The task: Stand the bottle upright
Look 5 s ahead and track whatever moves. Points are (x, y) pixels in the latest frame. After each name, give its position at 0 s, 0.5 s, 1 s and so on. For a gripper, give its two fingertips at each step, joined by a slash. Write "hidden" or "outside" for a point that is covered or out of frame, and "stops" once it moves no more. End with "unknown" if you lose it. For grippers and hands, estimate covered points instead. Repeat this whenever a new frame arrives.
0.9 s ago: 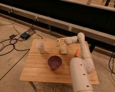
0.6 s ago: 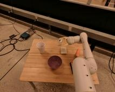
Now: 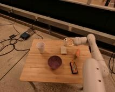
orange carrot-shaped bottle: (77, 54) (77, 54) (77, 54) (76, 54) (75, 53) (74, 53) (74, 53) (74, 53) stops
robot's right gripper: (66, 45)/(66, 46) (68, 48)/(68, 49) (68, 51)/(68, 52) (69, 52)/(69, 53) (69, 53)/(69, 53) (69, 53)/(69, 54) (69, 53)/(69, 54) (68, 50)/(69, 58) (69, 49)/(69, 59) (69, 49)/(69, 59) (70, 48)/(70, 58)

